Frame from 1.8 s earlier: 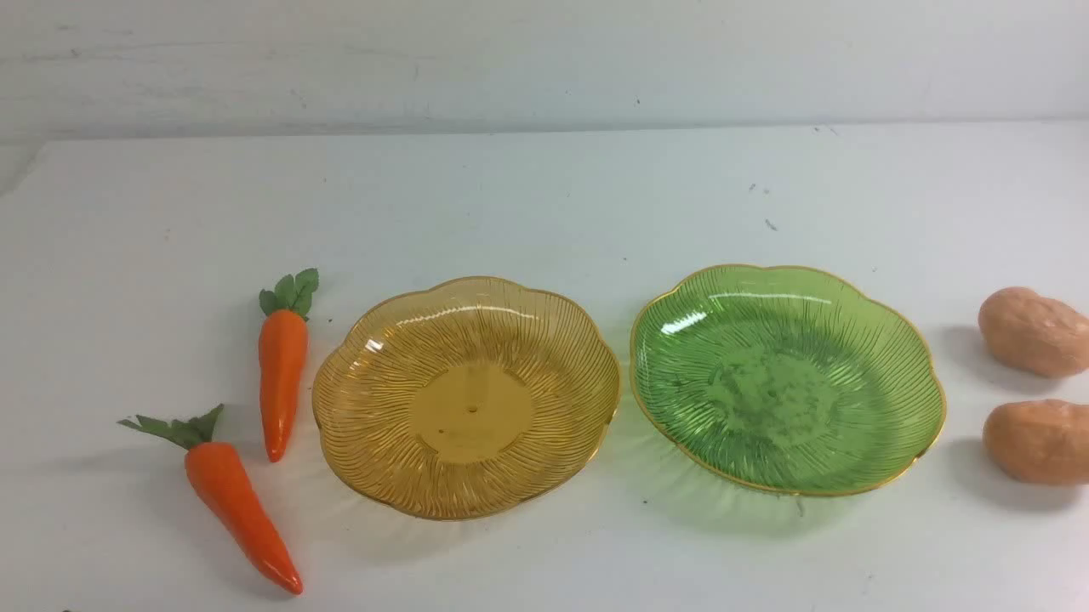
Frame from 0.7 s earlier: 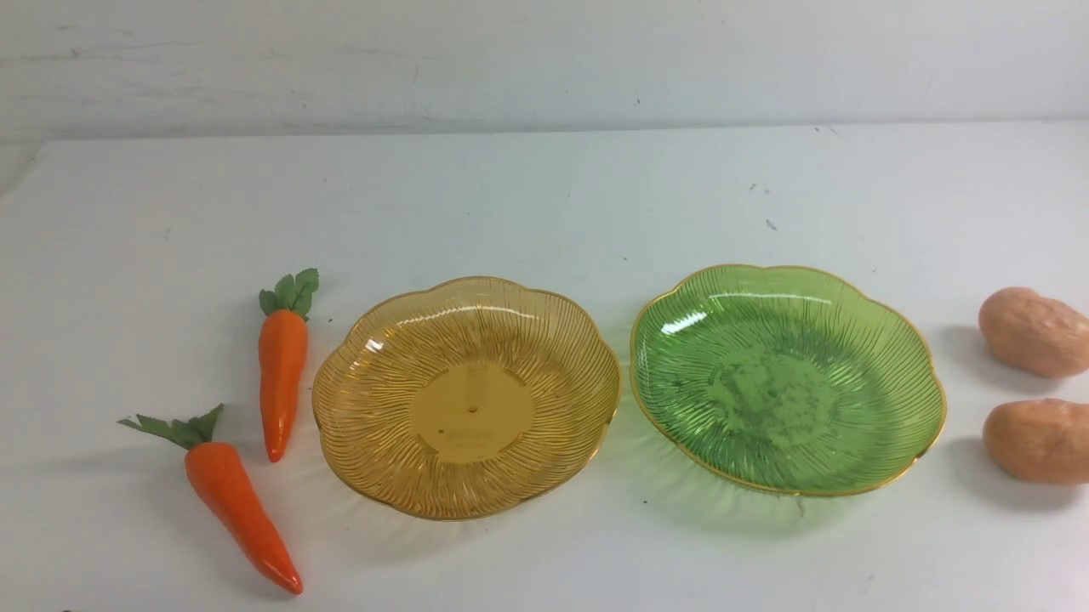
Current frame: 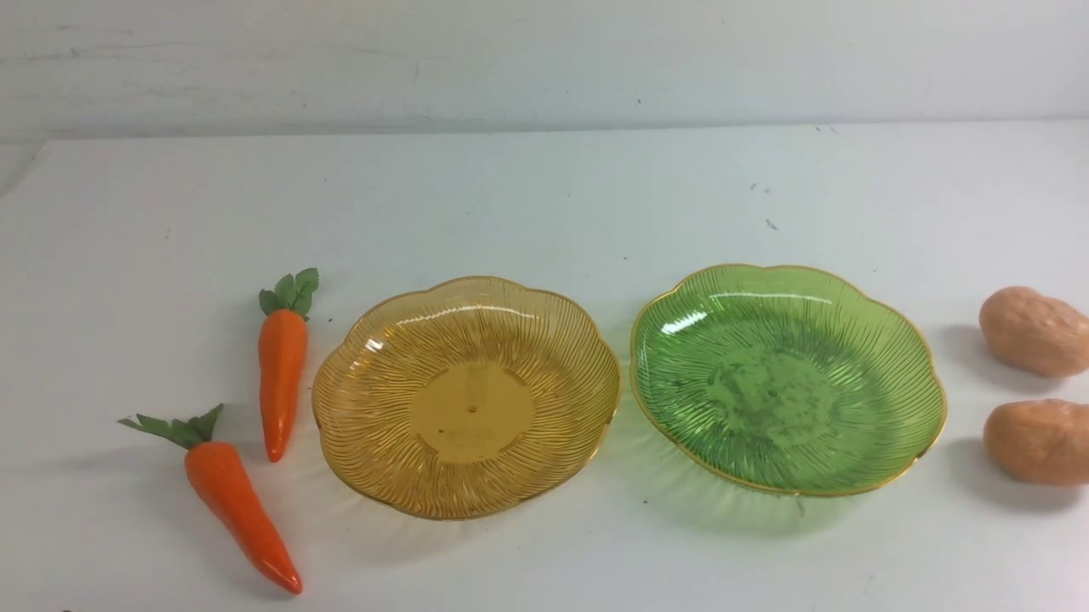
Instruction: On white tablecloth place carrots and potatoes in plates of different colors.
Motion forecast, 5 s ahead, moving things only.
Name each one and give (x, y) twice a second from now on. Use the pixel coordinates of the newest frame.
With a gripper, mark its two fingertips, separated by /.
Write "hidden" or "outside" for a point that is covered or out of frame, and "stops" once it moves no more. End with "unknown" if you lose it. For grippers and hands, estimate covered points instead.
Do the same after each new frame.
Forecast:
brown potato: (1043, 442) (1043, 442) (1043, 442) (1043, 442) (1043, 442) (1044, 430) (1025, 397) (933, 315) (858, 358) (859, 385) (860, 392)
right gripper: outside outside outside outside (1031, 406)/(1087, 417) (1022, 400)/(1086, 410) (994, 373)/(1069, 386) (910, 292)/(996, 310) (891, 307)/(955, 303) (1029, 299)/(1050, 292) (1047, 316)/(1085, 307)

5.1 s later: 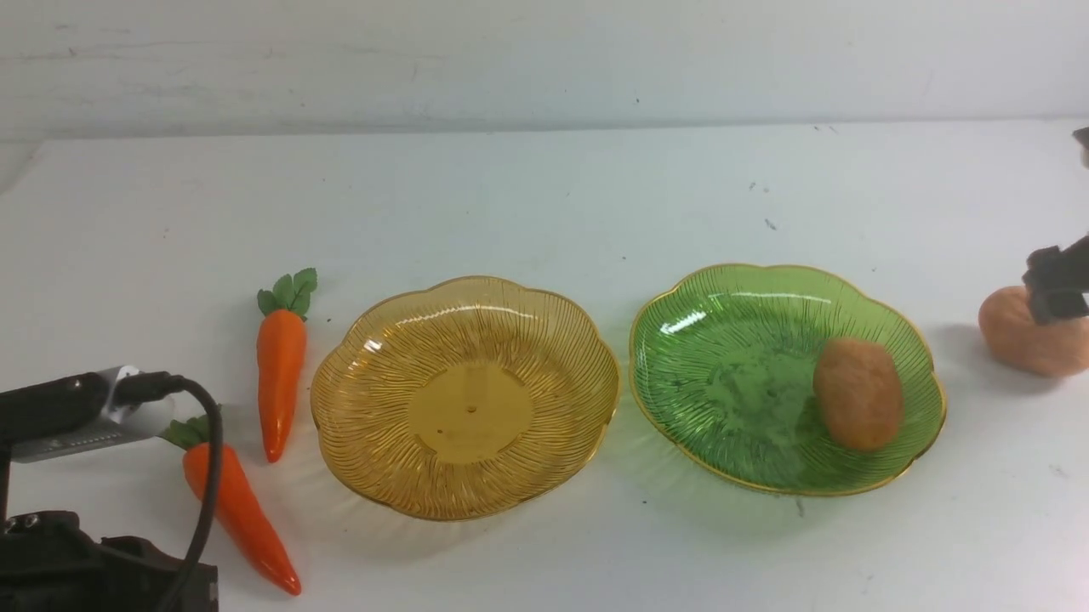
orange carrot with green leaves: (230, 498) (230, 498) (230, 498) (230, 498) (230, 498) (230, 498) (294, 417) (375, 316) (440, 357) (453, 372) (453, 372)
brown potato: (1036, 332) (1033, 330) (897, 340) (761, 350) (743, 377) stops
left gripper: outside outside outside outside (156, 598)/(71, 609) (240, 536)/(161, 557) (323, 439)/(257, 456) (401, 338)/(348, 345) (398, 288)/(332, 282) (294, 312)/(261, 313) (300, 325)/(240, 331)
right gripper: (1040, 321)/(1084, 311) (1007, 360)/(1057, 313) (873, 370)/(938, 331) (738, 379)/(818, 348) (761, 328)/(842, 303) (888, 228)/(921, 219) (915, 208)/(935, 204) (910, 212)/(930, 208) (900, 244)/(921, 239) stops

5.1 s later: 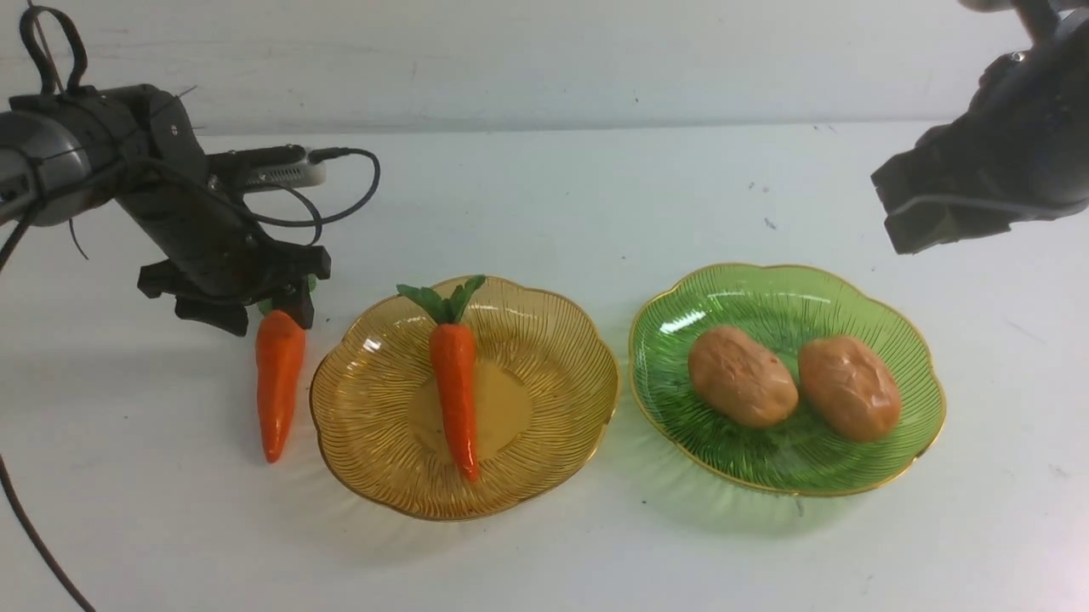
orange carrot with green leaves: (282, 357) (243, 311) (407, 348) (398, 381) stops
left gripper: (308, 326)/(238, 333) (265, 287)/(218, 291) (429, 323)/(381, 323) (431, 260)/(370, 262) (406, 242)/(395, 243) (405, 243)/(393, 244) (407, 244)/(395, 246) outside outside outside outside
right gripper: (898, 252)/(919, 247) (898, 252)/(919, 247) (898, 252)/(919, 247) (1007, 235)/(1028, 235) outside outside outside outside outside outside outside

